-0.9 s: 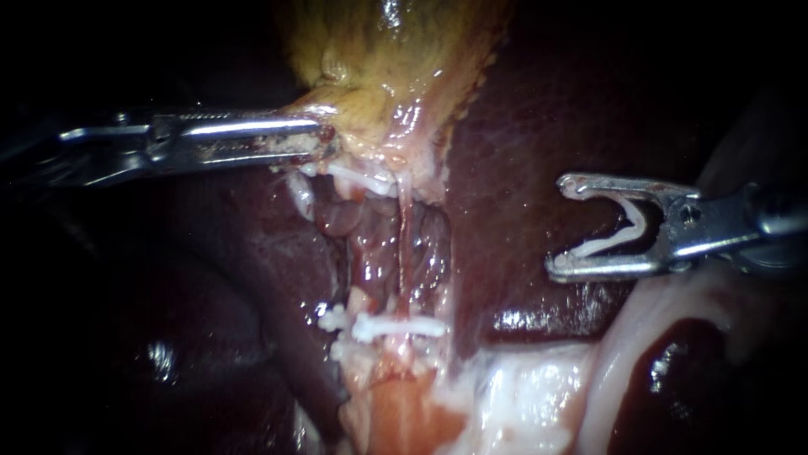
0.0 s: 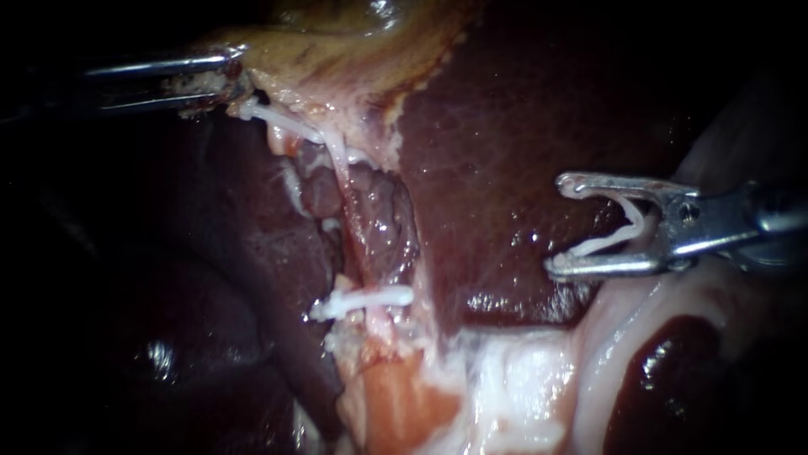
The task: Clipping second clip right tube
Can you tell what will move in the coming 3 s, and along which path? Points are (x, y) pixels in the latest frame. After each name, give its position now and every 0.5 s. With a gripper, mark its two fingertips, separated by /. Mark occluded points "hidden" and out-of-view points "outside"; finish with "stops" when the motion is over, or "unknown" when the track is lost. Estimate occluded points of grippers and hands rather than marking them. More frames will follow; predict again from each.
white surgical clip: (603, 227) (513, 259) (409, 274) (380, 300) (368, 312) stops
right gripper: (559, 183)/(549, 268) (463, 219)/(461, 303) (376, 245)/(362, 316) (338, 274)/(328, 346) (320, 294)/(313, 353) (315, 307)/(312, 344) (312, 315)/(311, 339)

